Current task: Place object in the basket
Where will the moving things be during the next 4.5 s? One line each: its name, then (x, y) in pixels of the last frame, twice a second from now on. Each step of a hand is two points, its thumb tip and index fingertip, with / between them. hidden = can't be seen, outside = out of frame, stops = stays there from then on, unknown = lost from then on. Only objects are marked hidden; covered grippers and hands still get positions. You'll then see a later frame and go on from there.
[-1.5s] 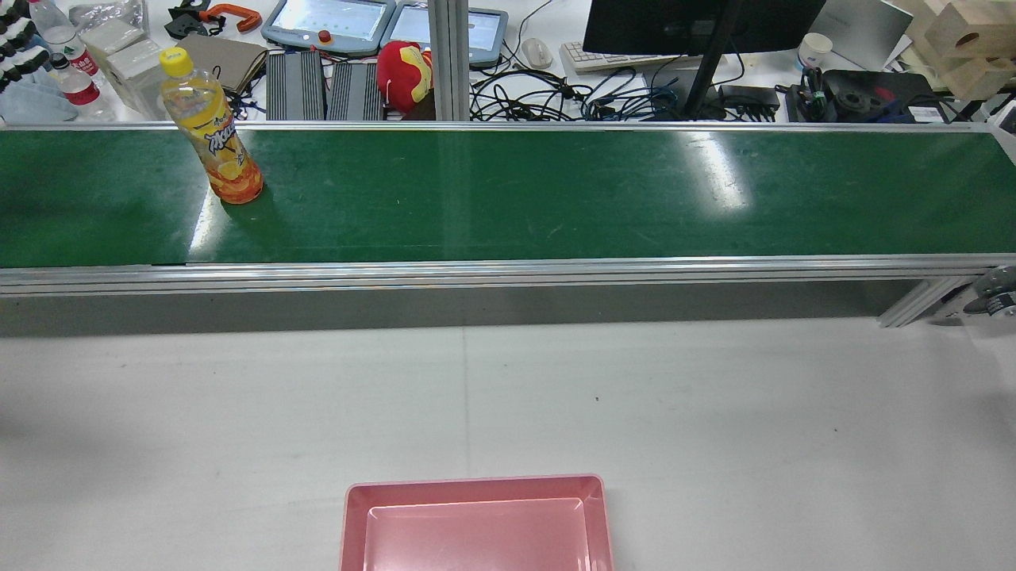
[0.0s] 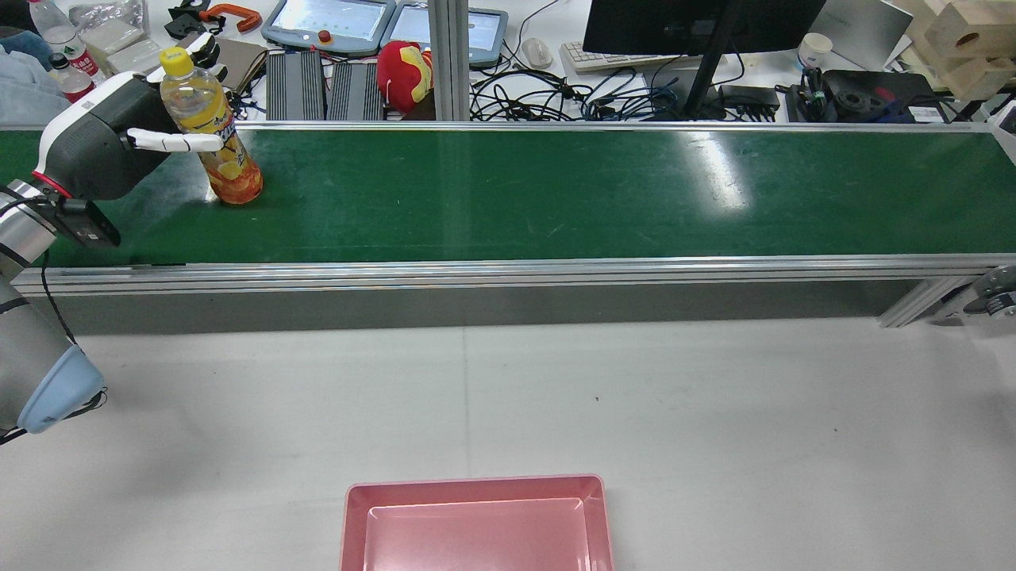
orange drink bottle with yellow cap: (213, 130) (213, 130) (208, 130) (217, 135) (287, 188) (407, 323) (456, 447) (434, 470) (407, 460) (461, 533)
five-fingered robot hand: (219, 143)/(206, 36) (229, 136)/(216, 41) (237, 127)/(236, 91) (252, 131)/(253, 103) (325, 190)/(329, 165) (445, 331)/(459, 299) (501, 467)/(517, 421) (467, 519)/(490, 449) (429, 516)/(460, 441) (402, 513)/(475, 378)

